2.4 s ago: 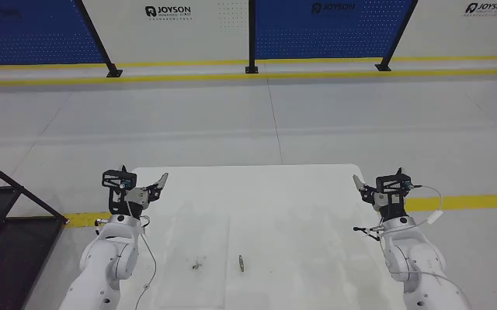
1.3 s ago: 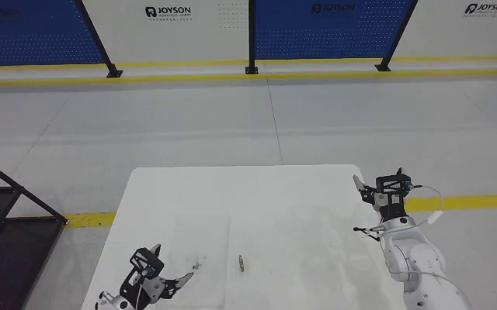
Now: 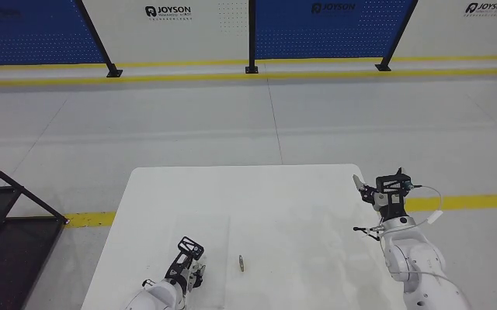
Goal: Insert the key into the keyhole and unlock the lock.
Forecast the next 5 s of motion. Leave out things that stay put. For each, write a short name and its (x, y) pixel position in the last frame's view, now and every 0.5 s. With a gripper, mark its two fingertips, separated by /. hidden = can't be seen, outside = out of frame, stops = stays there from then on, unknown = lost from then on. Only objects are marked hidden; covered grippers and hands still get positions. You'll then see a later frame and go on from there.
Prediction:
small silver key: hidden hidden hidden (196, 252) (181, 257) stops
brass padlock: (241, 263) (241, 263) (241, 263) (241, 263) (241, 263) (241, 263) (241, 263) (246, 258) (256, 245) (265, 240) (267, 240)
robot's left gripper: (191, 258)/(208, 269) (198, 260)/(201, 262) (197, 259)/(198, 259) (200, 249)/(201, 250) (178, 254)/(178, 254) (174, 253)/(174, 253) (174, 253)/(174, 253) (174, 253)/(174, 253) (174, 253)/(174, 253) (174, 253)/(174, 253) (176, 249)/(176, 249)
robot's right gripper: (350, 177)/(400, 170) (350, 176)/(400, 170) (350, 177)/(400, 170) (350, 177)/(400, 170) (321, 207)/(365, 189) (252, 296)/(275, 254) (229, 287)/(254, 249) (235, 262)/(242, 253) (242, 246)/(243, 246) (262, 237)/(263, 236) (264, 230)/(265, 229)

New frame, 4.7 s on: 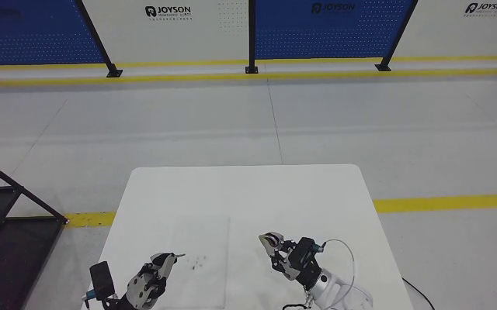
small silver key: (178, 256) (183, 253) (189, 244) (199, 244) (220, 248) (225, 246) (228, 245) (230, 246) (232, 246) stops
brass padlock: (269, 239) (266, 241) (256, 245) (256, 243) (254, 237) (249, 240) stops
robot's left gripper: (174, 253)/(174, 253) (174, 248)/(174, 249) (179, 239)/(179, 240) (191, 238)/(191, 239) (213, 245)/(213, 245) (219, 243)/(219, 244) (221, 242)/(221, 242) (221, 242)/(221, 242) (224, 242)/(224, 242) (227, 242)/(227, 242) (223, 235)/(225, 252)
robot's right gripper: (262, 237)/(263, 236) (261, 235)/(261, 234) (251, 239)/(251, 238) (254, 235)/(254, 235) (250, 230)/(250, 229) (243, 233)/(243, 232) stops

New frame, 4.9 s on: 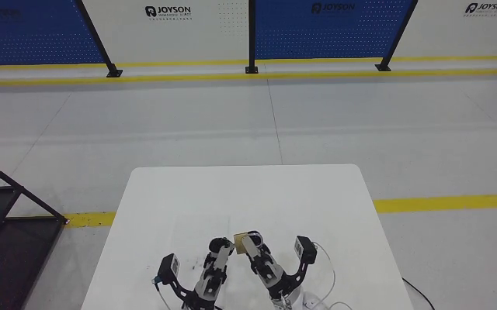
robot's left gripper: (225, 237)/(226, 248) (223, 237)/(225, 249) (226, 242)/(226, 243) (227, 243)/(227, 243) (228, 246)/(228, 247) (229, 249)/(230, 249) (232, 250)/(232, 250) (233, 250)/(233, 250) (235, 254)/(235, 254) (236, 256)/(236, 257) (202, 237)/(231, 274)

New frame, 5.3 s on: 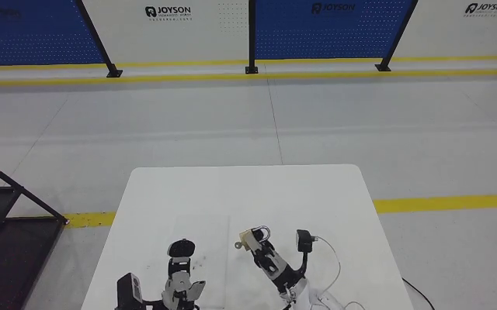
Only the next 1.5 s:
small silver key: (241, 244) (227, 253) (212, 262) (203, 267)
brass padlock: (253, 237) (237, 247) (221, 256) (211, 262)
robot's left gripper: (183, 238)/(201, 285) (136, 236)/(138, 270) (127, 238)/(127, 270) (127, 238)/(127, 270)
robot's right gripper: (244, 232)/(244, 232) (206, 263)/(206, 263) (193, 269)/(210, 262) (189, 268)/(224, 249)

